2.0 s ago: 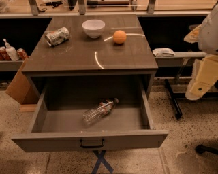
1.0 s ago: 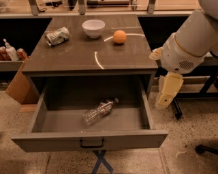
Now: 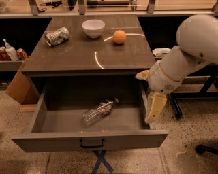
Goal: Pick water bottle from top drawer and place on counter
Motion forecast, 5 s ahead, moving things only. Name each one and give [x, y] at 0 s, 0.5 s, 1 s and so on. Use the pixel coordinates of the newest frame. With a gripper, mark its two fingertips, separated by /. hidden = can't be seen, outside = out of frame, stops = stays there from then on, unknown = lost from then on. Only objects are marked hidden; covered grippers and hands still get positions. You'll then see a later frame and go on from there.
yellow two-finger robot gripper: [136, 77]/[148, 122] [128, 85]/[140, 125] [122, 87]/[132, 124] [118, 86]/[125, 122] [113, 85]/[121, 121] [108, 88]/[117, 122] [107, 88]/[116, 123] [99, 92]/[110, 125] [94, 97]/[105, 125] [95, 105]/[101, 121] [94, 108]/[99, 121]

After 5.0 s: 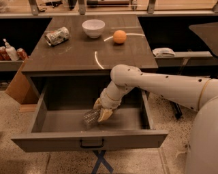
clear plastic water bottle: [100, 113] [99, 109] [99, 106] [98, 102] [97, 99] [100, 87] [103, 78] [108, 69] [114, 61] [114, 58] [114, 55]
yellow two-finger robot gripper: [94, 108]/[99, 121] [94, 104]/[99, 118] [93, 100]/[100, 115] [92, 96]/[99, 111] [92, 93]/[98, 108] [94, 80]/[101, 96] [97, 71]/[103, 87] [101, 62]/[106, 78] [107, 53]/[109, 70] [107, 49]/[109, 65] [108, 47]/[108, 62]

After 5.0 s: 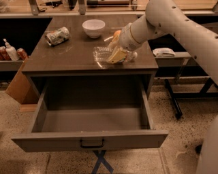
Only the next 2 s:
clear plastic water bottle: [114, 55] [114, 51] [114, 49] [110, 50] [109, 50]
yellow two-finger robot gripper: [108, 47]/[108, 62] [109, 43]/[108, 58] [107, 40]/[108, 56] [114, 27]/[112, 61] [121, 20]/[117, 59]

